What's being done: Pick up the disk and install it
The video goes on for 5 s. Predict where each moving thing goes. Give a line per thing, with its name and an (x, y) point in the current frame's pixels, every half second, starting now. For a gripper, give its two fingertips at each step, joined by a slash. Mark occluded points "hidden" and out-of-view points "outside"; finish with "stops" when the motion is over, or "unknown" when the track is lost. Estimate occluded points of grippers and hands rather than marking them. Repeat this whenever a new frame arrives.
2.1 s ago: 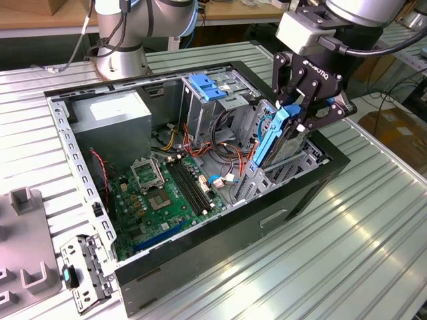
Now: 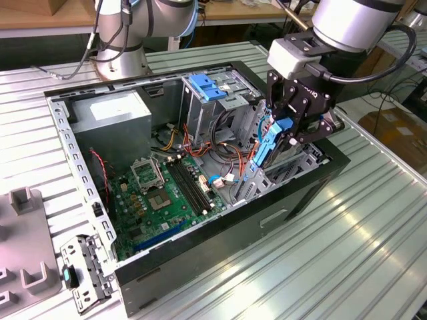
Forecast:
hard disk in blue caddy: (283, 147) (283, 147) (283, 147) (283, 147) (283, 147) (283, 147) (283, 147) (283, 147) (281, 150) (279, 154) (276, 159)
gripper: (274, 134)/(285, 145) (274, 135)/(284, 146) (274, 136)/(285, 147) (274, 136)/(285, 147) (275, 136)/(285, 147) (275, 136)/(285, 147) (275, 136)/(285, 147) (275, 136)/(285, 148) (273, 139)/(283, 150) (271, 143)/(281, 155) (269, 147)/(279, 158)

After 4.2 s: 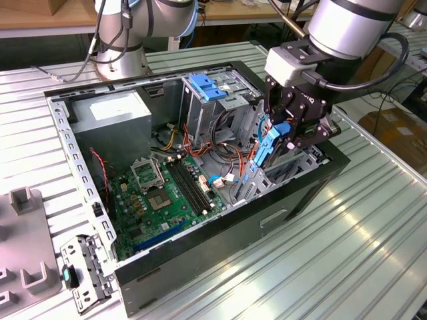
hard disk in blue caddy: (281, 151) (278, 156) (274, 162) (269, 171) (267, 174) stops
gripper: (273, 141)/(283, 152) (270, 146)/(279, 157) (269, 147)/(279, 158) (268, 145)/(280, 160) (270, 149)/(277, 157) (274, 153)/(274, 153) (274, 153)/(274, 153) (273, 153)/(274, 153) (274, 153)/(274, 153) (280, 150)/(280, 151) (289, 146)/(289, 146)

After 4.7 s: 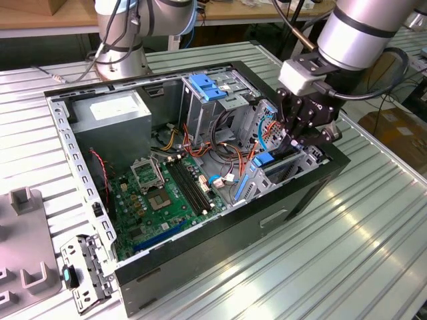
gripper: (286, 147)/(287, 147) (289, 145)/(289, 146) (292, 140)/(293, 140) (293, 138)/(294, 138) (295, 136)/(295, 136) (296, 133)/(297, 133) (302, 129)/(302, 129) (304, 125)/(304, 125) (304, 124)/(304, 124) stops

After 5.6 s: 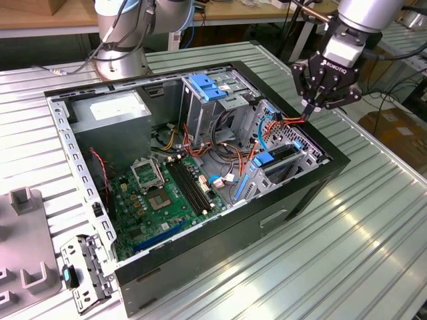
black power connector with coloured wires: (306, 121) (306, 121) (306, 121) (306, 121) (306, 121) (304, 120) (301, 118) (300, 119) (298, 119) stops

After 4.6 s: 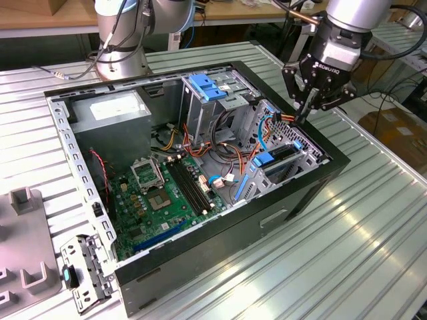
black power connector with coloured wires: (297, 120) (296, 120) (296, 121) (295, 121) (293, 122) (292, 122) (292, 122) (290, 123) (287, 125) (286, 127) (286, 129)
gripper: (298, 117)/(302, 119) (298, 117)/(301, 119) (298, 118)/(301, 119) (297, 118)/(300, 120) (295, 119)/(299, 121) (295, 119)/(298, 121) (294, 120)/(297, 122) (294, 120)/(297, 122) (291, 122)/(293, 124) (288, 123)/(291, 126) (290, 127)/(292, 129)

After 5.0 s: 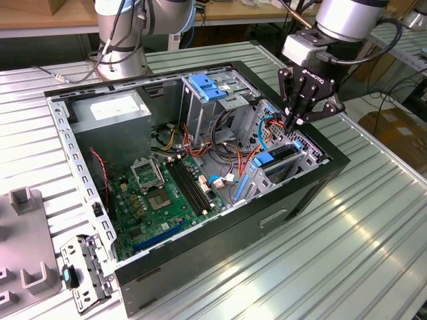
black power connector with coloured wires: (286, 129) (286, 132) (285, 135) (284, 137) (285, 139) (285, 140) (285, 142) stops
gripper: (290, 127)/(292, 129) (288, 127)/(290, 129) (288, 131)/(290, 133) (288, 135)/(291, 137) (288, 139)/(291, 142) stops

